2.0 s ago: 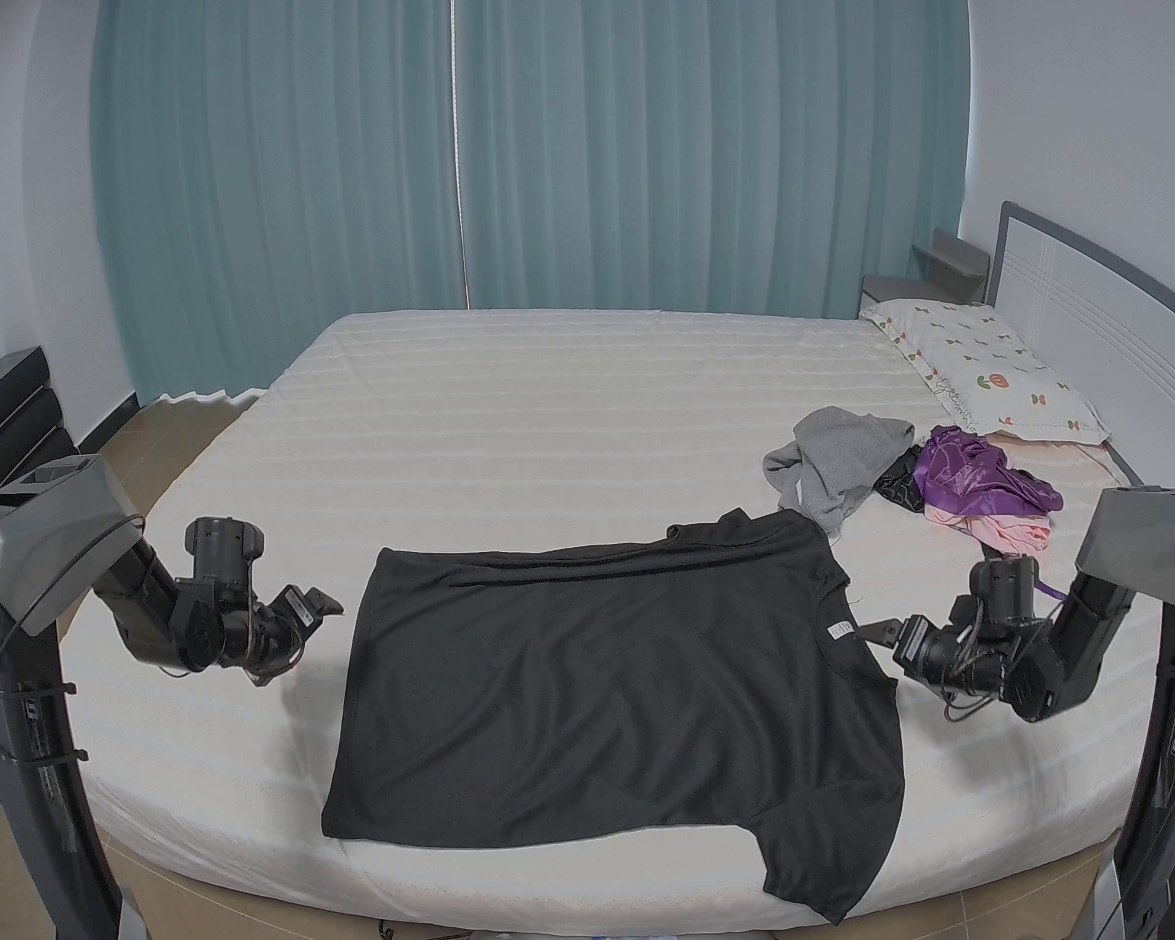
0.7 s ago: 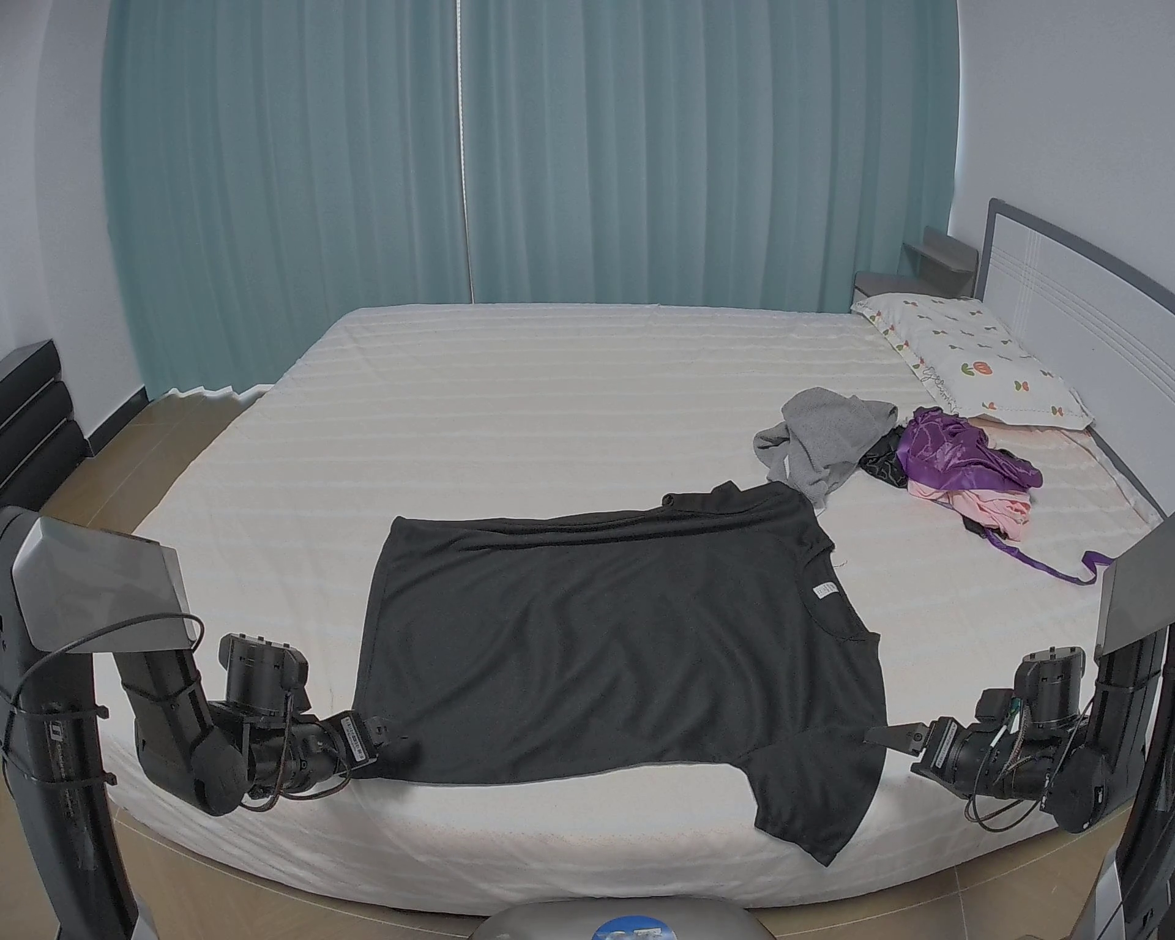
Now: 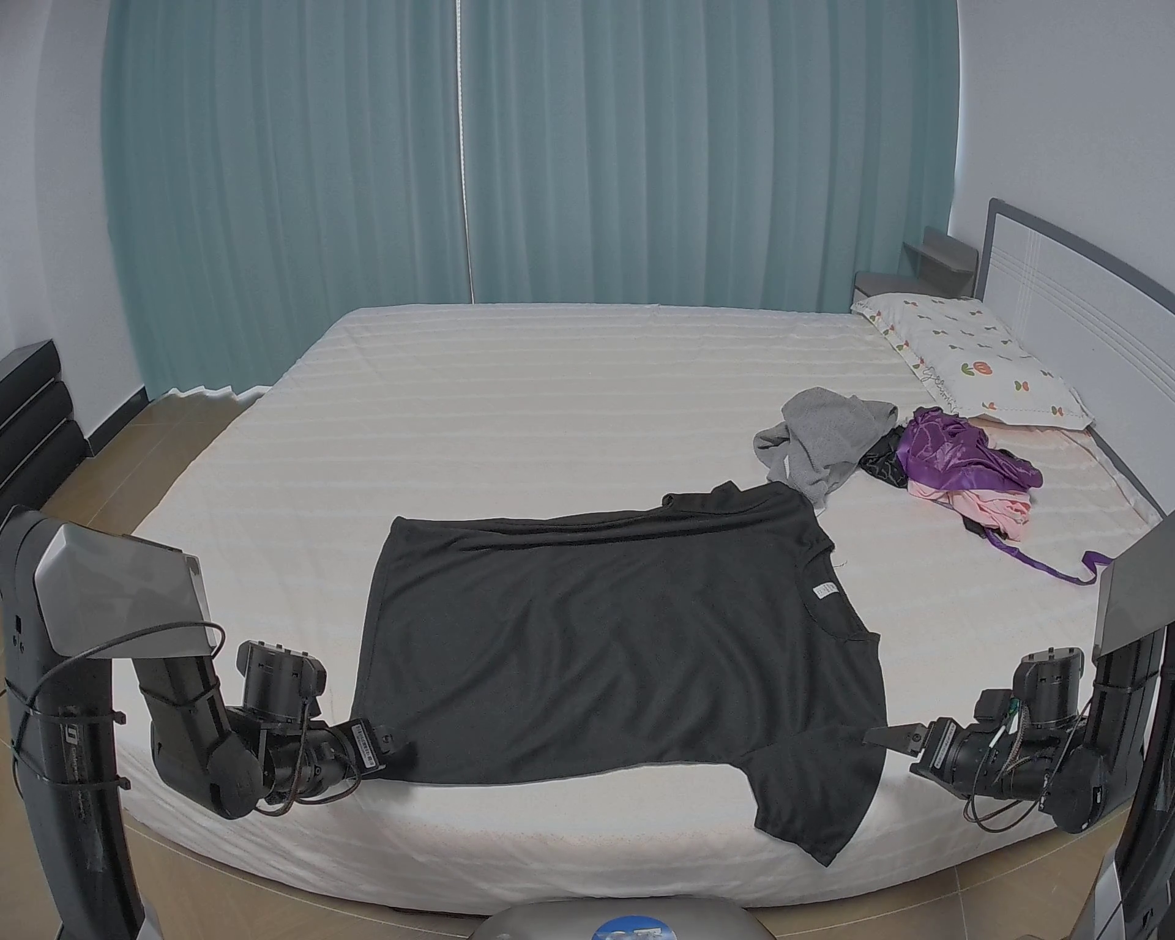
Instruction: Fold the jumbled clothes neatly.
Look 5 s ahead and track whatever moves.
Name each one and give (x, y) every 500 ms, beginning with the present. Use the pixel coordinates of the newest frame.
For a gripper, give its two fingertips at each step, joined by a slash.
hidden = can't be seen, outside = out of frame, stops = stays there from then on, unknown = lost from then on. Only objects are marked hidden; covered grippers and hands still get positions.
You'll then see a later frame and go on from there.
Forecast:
black T-shirt: (635, 650) (635, 650) (634, 648) (632, 648) (632, 647) (632, 646) (632, 646) (632, 646) (634, 647) (636, 656) (638, 675)
robot's left gripper: (338, 760)/(403, 739) (359, 749)/(363, 748) (340, 744)/(343, 741) (341, 755)/(344, 753) (342, 756)/(345, 754) (342, 756)/(345, 754) (342, 757)/(345, 755) (342, 757)/(345, 755) (342, 757)/(345, 755) (327, 760)/(331, 758) (312, 776)/(315, 775)
robot's right gripper: (870, 736)/(914, 767) (869, 739)/(913, 769) (854, 734)/(904, 761) (868, 714)/(875, 718) (869, 693)/(871, 695) (849, 677)/(893, 707) (842, 729)/(891, 744) (837, 731)/(879, 742) (871, 738)/(874, 739) (893, 747)/(895, 748) (909, 773)/(911, 774)

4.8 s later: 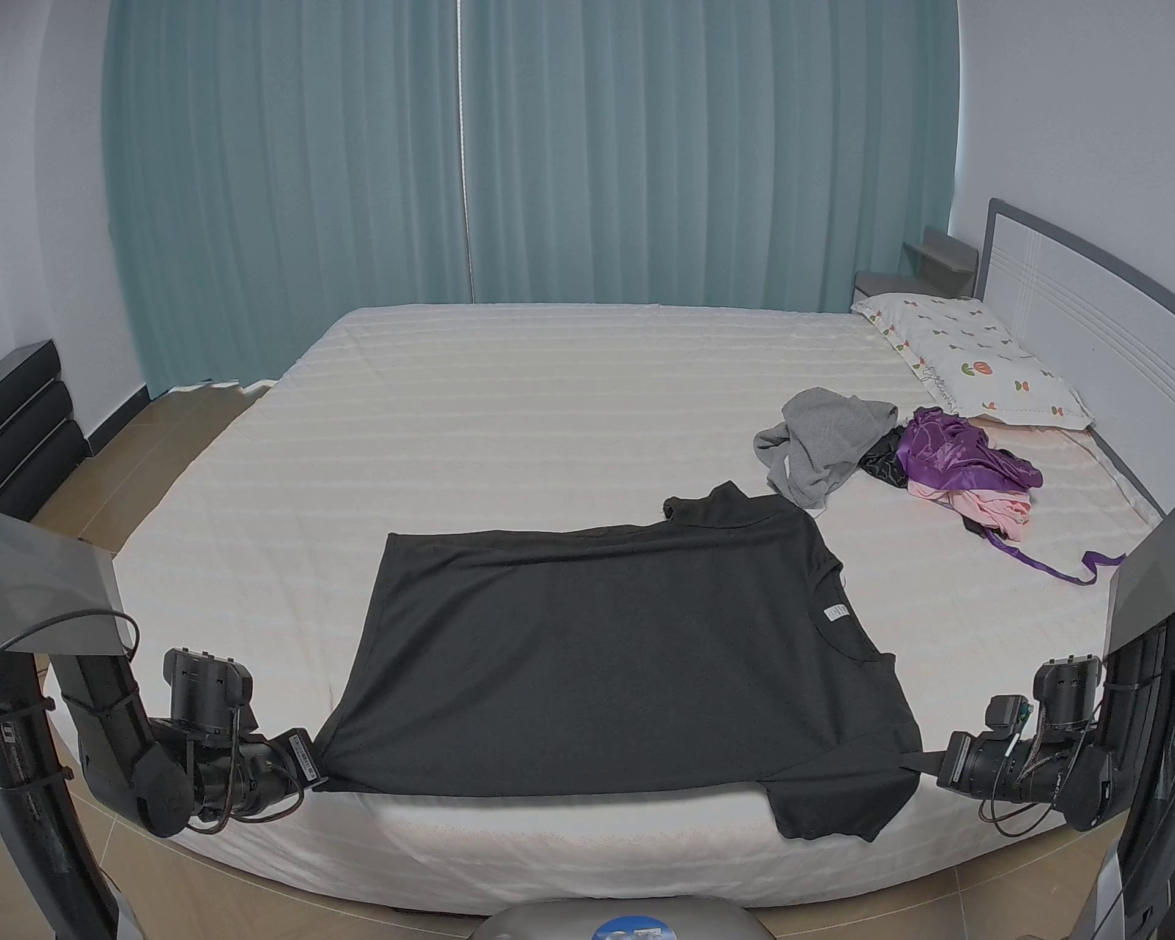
black T-shirt: (637, 665) (639, 690) (637, 709) (639, 710) (646, 681) (644, 666) stops
robot's left gripper: (316, 767)/(319, 765) (304, 791)/(308, 790) (297, 824)/(301, 823) (296, 839)/(301, 839) (300, 764)/(304, 763) (301, 732)/(306, 731) (305, 718)/(309, 717) (318, 696)/(322, 694) (336, 690)/(340, 688) (328, 699)/(369, 680) (300, 707)/(359, 666)
robot's right gripper: (903, 761)/(906, 762) (916, 803)/(918, 803) (927, 810)/(929, 810) (934, 811)/(937, 811) (935, 761)/(938, 761) (923, 712)/(926, 713) (920, 683)/(922, 684) (907, 675)/(910, 676) (887, 663)/(890, 664) (861, 668)/(892, 680) (871, 682)/(918, 711)

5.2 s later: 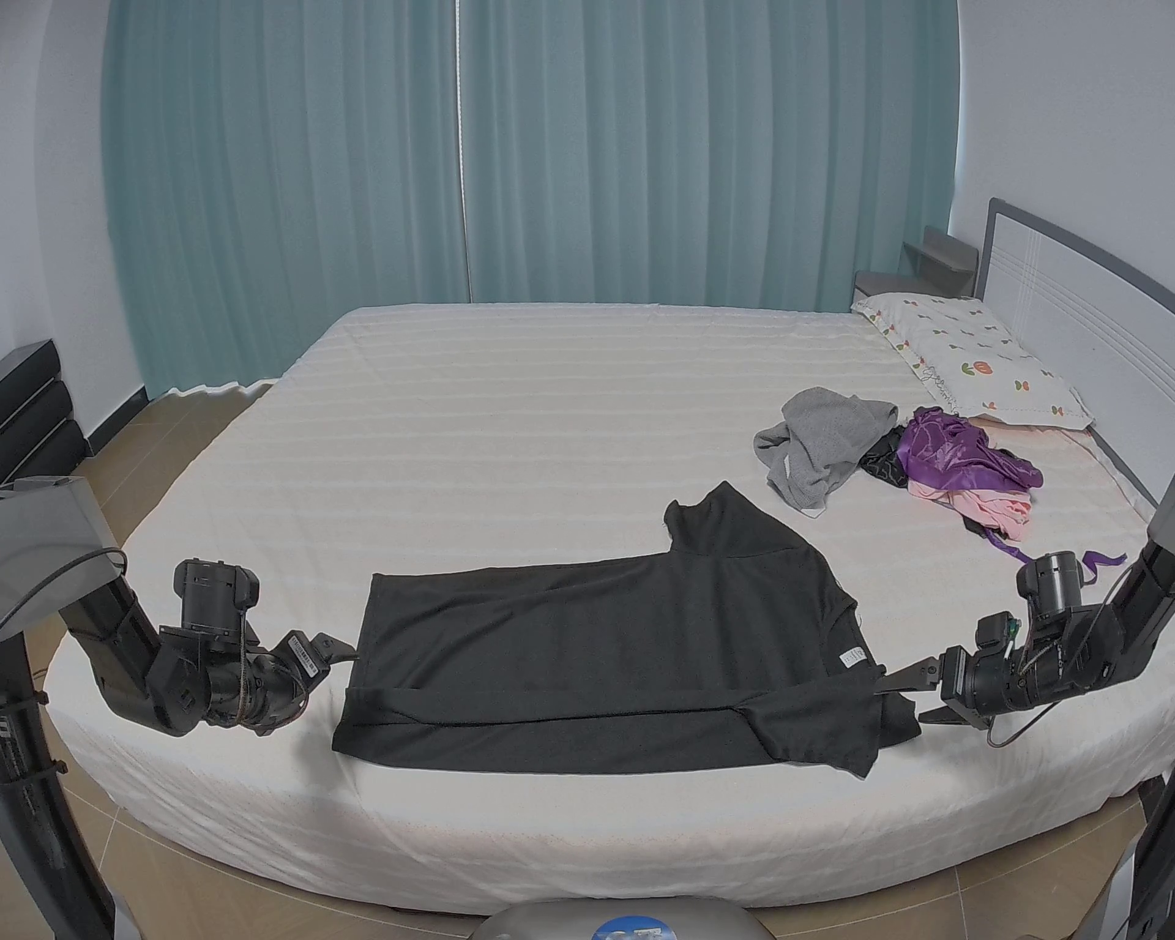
black T-shirt: (637, 661) (638, 670) (641, 681) (624, 685) stops
robot's left gripper: (300, 708)/(352, 656) (301, 721)/(352, 668) (302, 729)/(353, 676) (326, 735)/(383, 685) (344, 732)/(407, 687) (337, 688)/(388, 634) (322, 702)/(370, 643) (334, 739)/(395, 694) (329, 748)/(397, 712) (333, 739)/(401, 704) (317, 673)/(362, 614)
robot's right gripper: (878, 689)/(921, 718) (879, 707)/(919, 739) (877, 713)/(918, 746) (877, 715)/(917, 747) (874, 719)/(915, 750) stops

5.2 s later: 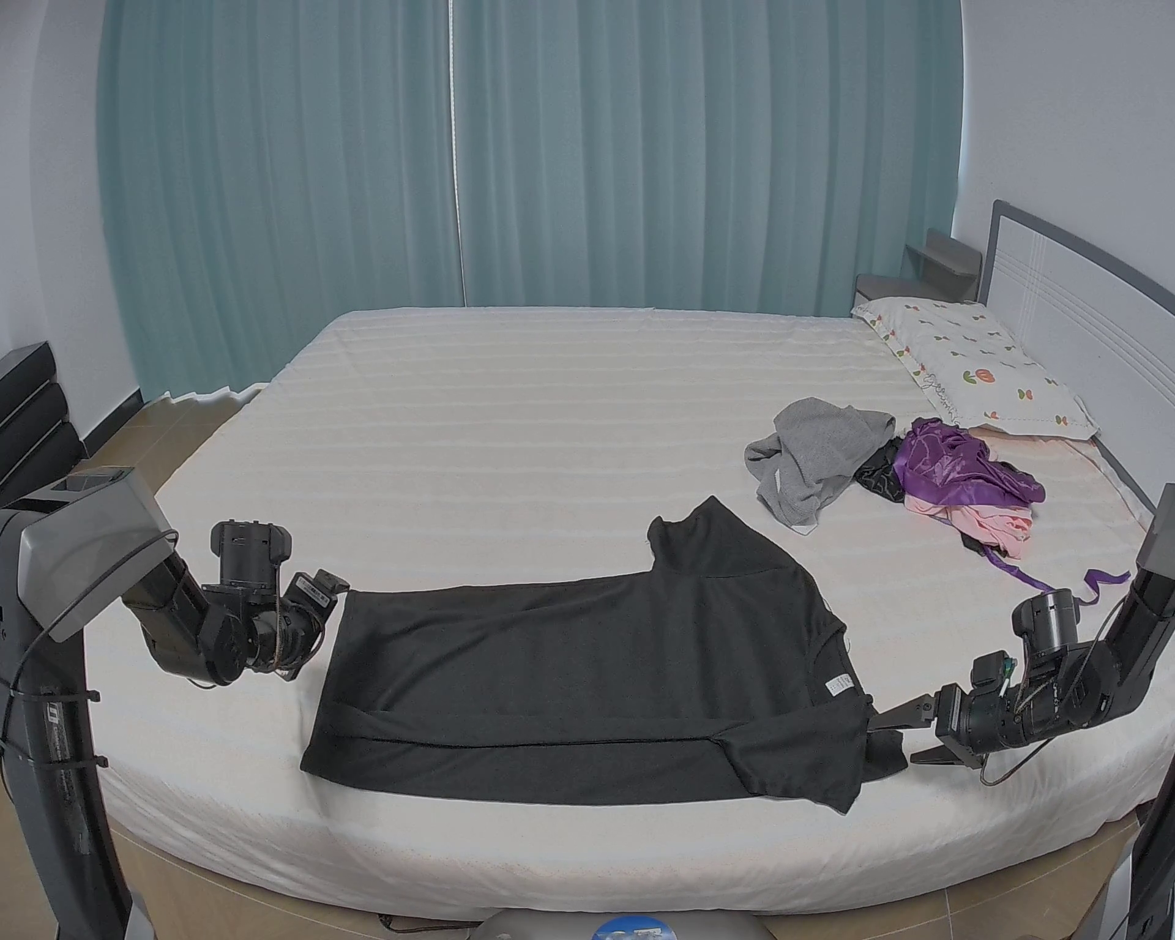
robot's left gripper: (311, 654)/(348, 590) (337, 714)/(384, 655) (362, 742)/(428, 702) (350, 719)/(416, 682) (336, 665)/(378, 605) (314, 697)/(362, 641) (321, 698)/(376, 650) (340, 684)/(360, 667) (329, 680)/(332, 677) stops
robot's right gripper: (871, 727)/(912, 758) (871, 728)/(912, 759) (870, 729)/(912, 759) (870, 730)/(912, 760) (870, 731)/(912, 761) (870, 731)/(912, 761) (870, 731)/(912, 761) (871, 730)/(914, 759) (854, 691)/(900, 715) (820, 685)/(871, 696) (814, 706)/(859, 710)

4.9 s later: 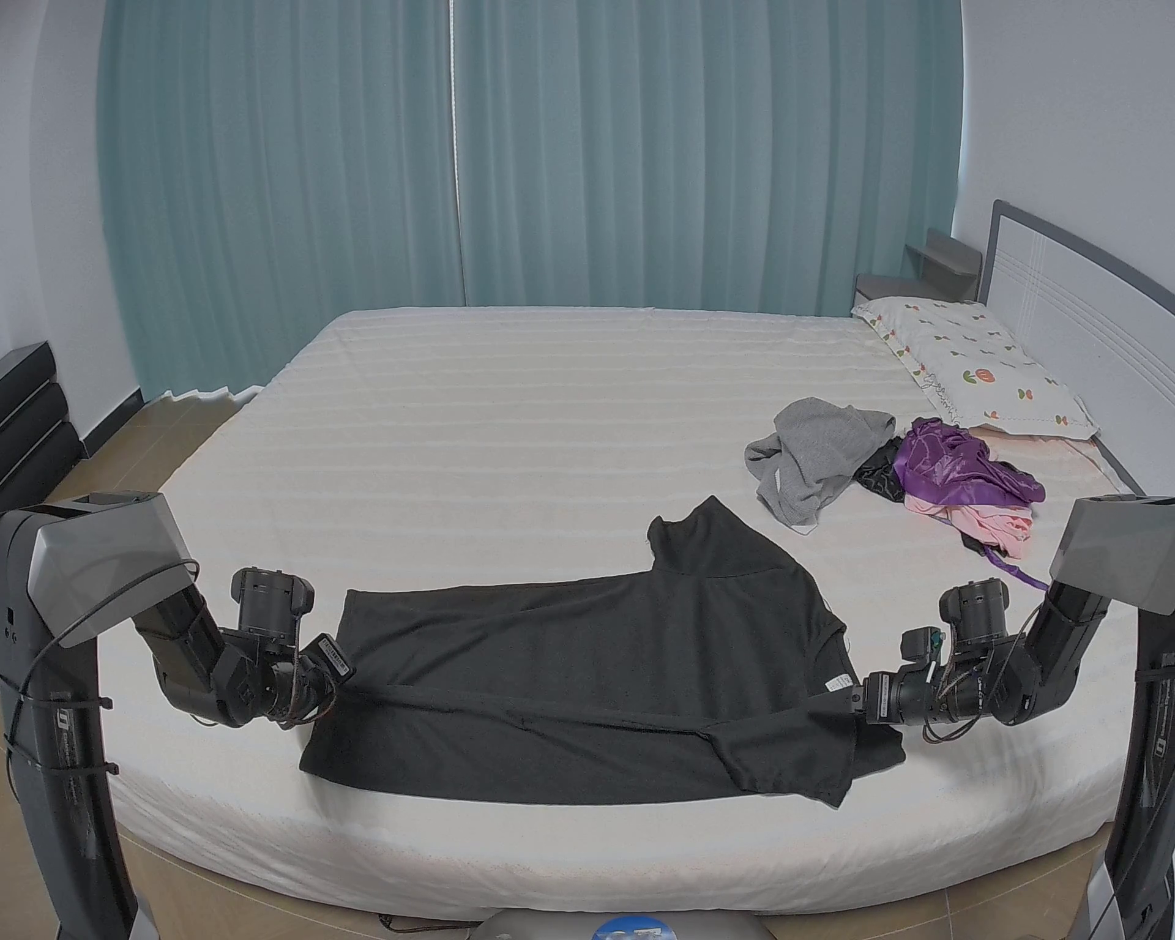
robot's left gripper: (331, 683)/(334, 680) (333, 684)/(336, 682) (322, 687)/(326, 685) (302, 681)/(306, 678) (277, 705)/(282, 703) (280, 700)/(284, 698) (304, 685)/(309, 683) (322, 694)/(326, 692) (329, 696)/(335, 693) (302, 713)/(364, 675) (287, 699)/(344, 650)
robot's right gripper: (811, 704)/(862, 708) (840, 707)/(843, 707) (857, 673)/(860, 674) (887, 675)/(890, 676) (900, 692)/(902, 693) (897, 686)/(900, 688) (872, 671)/(875, 672) (855, 674)/(858, 675) (844, 678)/(847, 679) (831, 661)/(873, 685) (858, 660)/(894, 705)

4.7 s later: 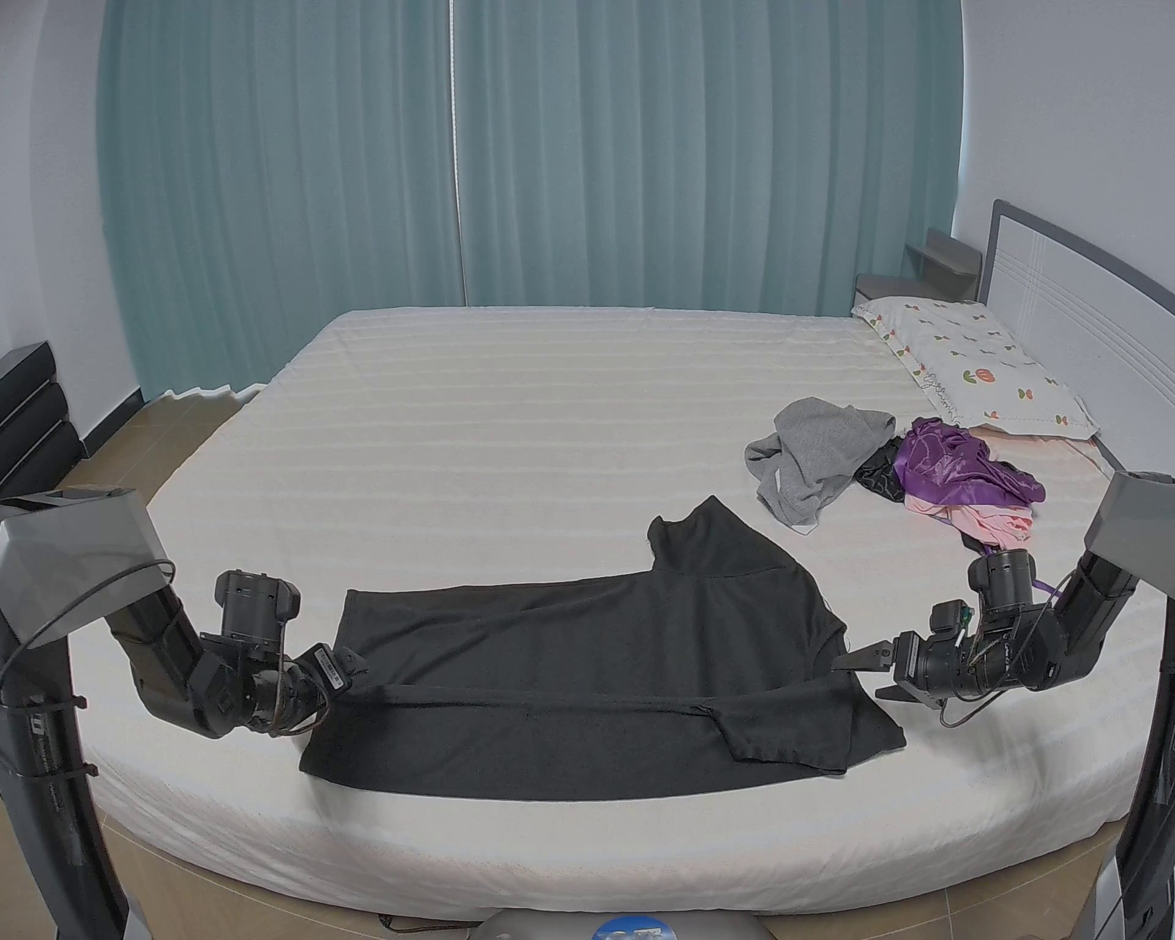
robot's left gripper: (301, 711)/(362, 669) (285, 697)/(339, 644) (286, 690)/(338, 636) (314, 605)/(362, 551) (342, 574)/(391, 530) (344, 595)/(393, 554) (356, 592)/(377, 574) (348, 584)/(351, 581) stops
robot's right gripper: (837, 666)/(879, 693) (868, 646)/(900, 694) (867, 661)/(900, 709) (864, 663)/(896, 708) (861, 670)/(893, 715) (859, 676)/(893, 721) (859, 677)/(892, 721) (859, 677)/(892, 721) (859, 677)/(893, 719) (828, 603)/(872, 642) (773, 517)/(823, 557)

